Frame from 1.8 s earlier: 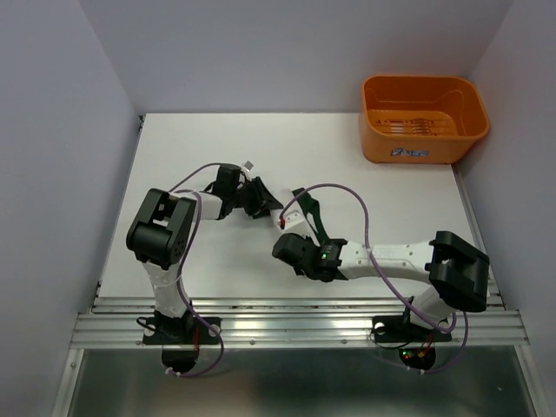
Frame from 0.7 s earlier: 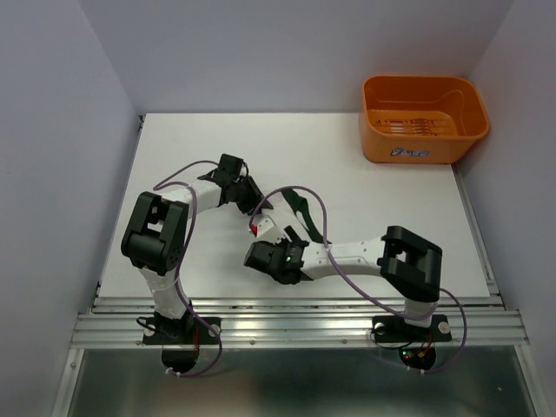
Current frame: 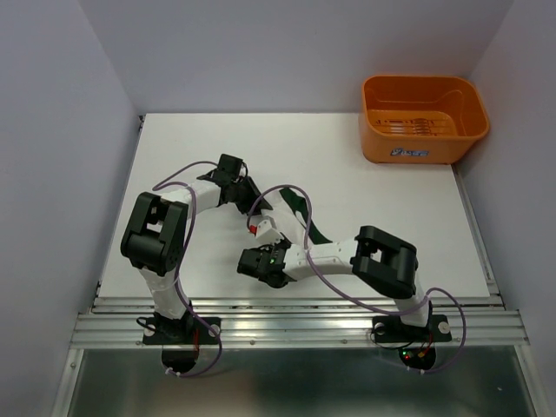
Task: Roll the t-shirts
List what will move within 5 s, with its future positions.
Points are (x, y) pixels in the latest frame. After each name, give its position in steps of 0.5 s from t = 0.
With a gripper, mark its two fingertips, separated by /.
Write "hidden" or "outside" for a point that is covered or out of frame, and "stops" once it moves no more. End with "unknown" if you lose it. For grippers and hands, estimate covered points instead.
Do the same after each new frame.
robot's left gripper: (268, 211)/(271, 208) (256, 205)/(271, 193) (243, 193)/(257, 182) (262, 196)/(268, 193) (273, 205)/(279, 202) (284, 205)/(290, 203) (293, 206)/(298, 204) (293, 206)/(298, 204) (293, 206)/(298, 205) (293, 207)/(298, 205) (278, 202)/(283, 200)
robot's right gripper: (296, 248)/(297, 248) (289, 253)/(292, 251) (287, 255)/(290, 255) (293, 257)/(296, 257) (299, 256)/(301, 257) (301, 258)/(303, 259) (305, 258)/(307, 259) (315, 259)/(332, 265) (320, 247)/(320, 247) (314, 271)/(314, 271) (322, 264)/(322, 264)

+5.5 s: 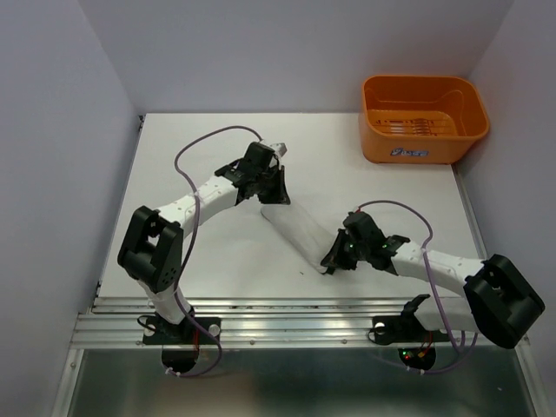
robot's left gripper: (289, 203)/(289, 203) (301, 227)/(301, 227) (295, 219)/(295, 219) (281, 207)/(281, 207) (273, 207)/(273, 207) (258, 218)/(258, 218) (271, 212)/(271, 212) (268, 205)/(268, 205) (264, 214)/(264, 214) (259, 197)/(259, 197) (250, 180)/(257, 179)
robot's right gripper: (322, 263)/(322, 263) (323, 263)/(323, 263) (322, 239)/(322, 239) (307, 234)/(307, 234) (305, 239)/(305, 239) (312, 230)/(312, 230) (323, 236)/(323, 236) (335, 229)/(335, 229) (337, 252)/(337, 252) (343, 218)/(346, 218) (356, 145)/(383, 154)

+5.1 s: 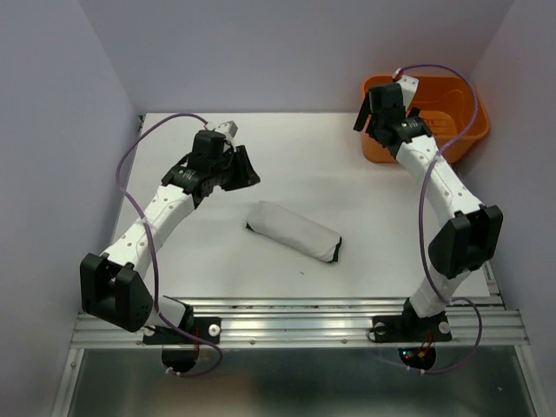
orange plastic basket: (423, 119) (414, 123) (405, 126) (396, 130) (386, 134) (374, 140) (356, 149) (352, 150) stops
robot's left gripper: (248, 182)/(259, 179) (242, 191)/(262, 187) (242, 195)/(262, 191) (237, 199)/(257, 195) (236, 200)/(256, 196) (237, 203)/(256, 198) (237, 209)/(256, 204) (238, 217)/(256, 211) (243, 214)/(260, 209) (245, 223)/(262, 218) (245, 223)/(262, 218)
robot's right gripper: (367, 123)/(395, 133) (355, 124)/(381, 128) (330, 129)/(353, 130) (274, 144)/(296, 140) (301, 127)/(328, 126) (306, 143)/(330, 143) (278, 160)/(299, 157) (301, 157)/(325, 151) (333, 215)/(357, 222) (330, 249)/(346, 265) (324, 243)/(334, 256)

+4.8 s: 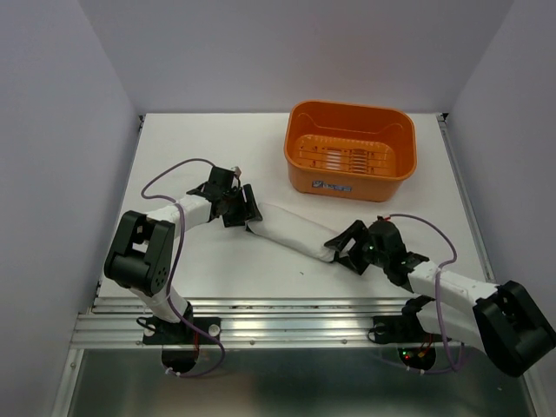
white and green t-shirt: (294, 231) (294, 231) (289, 230) (286, 232) (284, 233) (285, 232) (287, 224) (290, 216) (293, 191) (313, 145) (343, 147)
robot's left gripper: (245, 223)/(262, 218) (246, 224)/(262, 219) (243, 225)/(262, 219) (241, 232)/(259, 225) (232, 240)/(254, 230) (240, 241)/(255, 233) (252, 237)/(252, 237) (252, 216)/(252, 216) (252, 189)/(252, 189) (271, 140)/(272, 140) (312, 144)/(313, 144)
robot's right gripper: (325, 244)/(337, 259) (325, 247)/(329, 253) (322, 242)/(323, 242) (323, 242)/(324, 242) (322, 241)/(323, 241) (322, 240)/(323, 241) (322, 240)/(324, 240) (328, 223)/(329, 223) (333, 198)/(334, 198) (356, 155)/(358, 155) (384, 159)/(385, 160)

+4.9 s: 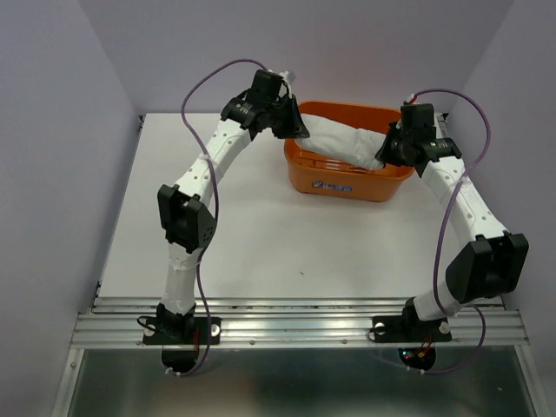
white and green t-shirt: (341, 142) (346, 161) (344, 166) (342, 179) (339, 189) (336, 194) (335, 195) stops
orange plastic basket: (350, 150) (350, 150) (348, 153) (342, 164) (338, 170) (338, 172) stops
robot's left gripper: (307, 135)/(308, 135) (315, 159)/(316, 159) (314, 164)/(316, 164) (306, 186)/(307, 185) (303, 187)/(304, 187) (300, 197)/(302, 197) (290, 192)/(307, 194) (293, 172)/(310, 174) (284, 162)/(308, 164) (239, 132)/(265, 129) (235, 170)/(259, 165)
robot's right gripper: (379, 155)/(380, 156) (382, 170)/(384, 171) (378, 179)/(380, 179) (378, 191)/(380, 192) (372, 197)/(374, 197) (372, 200)/(373, 200) (364, 202)/(381, 204) (368, 180)/(387, 183) (369, 168)/(392, 172) (359, 161)/(383, 165) (334, 179)/(354, 182)

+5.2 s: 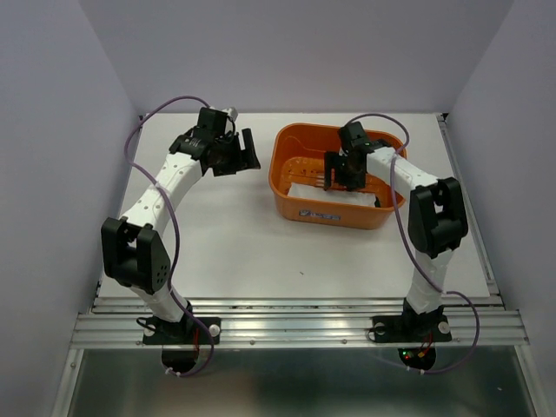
robot's left gripper: (237, 171)/(260, 166) (239, 177)/(258, 173) (272, 217)/(288, 221) (304, 233)/(318, 239) (315, 230)/(328, 236) (318, 232)/(332, 238) stops
robot's right gripper: (326, 188)/(346, 190) (322, 199)/(343, 200) (322, 199)/(342, 201) (322, 199)/(342, 201) (322, 203)/(342, 205) (322, 205)/(342, 206) (323, 204)/(344, 205) (327, 200)/(349, 203) (326, 201)/(348, 204) (324, 204)/(345, 205) (323, 204)/(345, 205)

